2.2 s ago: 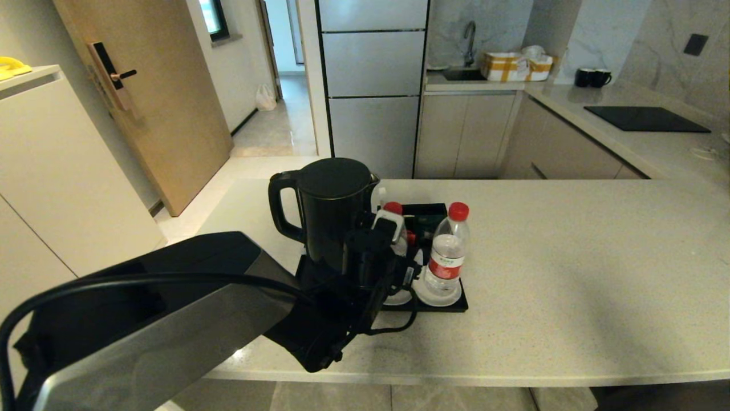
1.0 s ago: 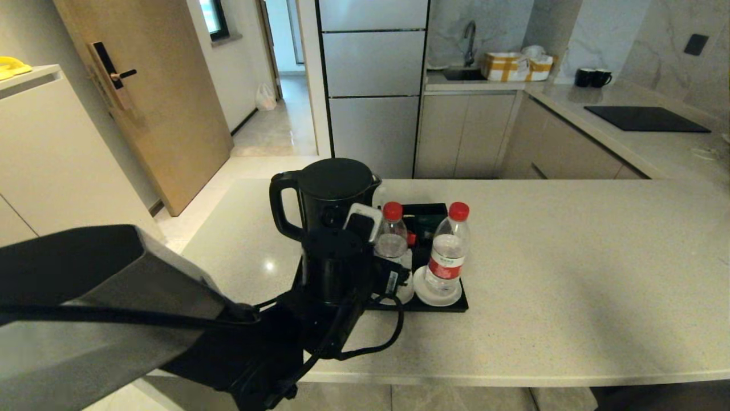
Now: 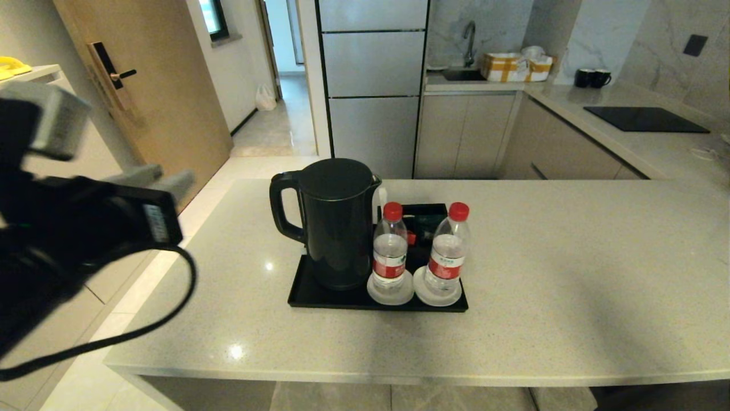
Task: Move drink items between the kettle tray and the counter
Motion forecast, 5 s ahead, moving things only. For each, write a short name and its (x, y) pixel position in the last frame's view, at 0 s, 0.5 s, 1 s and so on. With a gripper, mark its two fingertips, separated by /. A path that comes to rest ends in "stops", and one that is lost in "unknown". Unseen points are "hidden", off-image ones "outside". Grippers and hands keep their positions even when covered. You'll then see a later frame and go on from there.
robot's left gripper: (154, 160)/(182, 163) outside outside outside outside stops

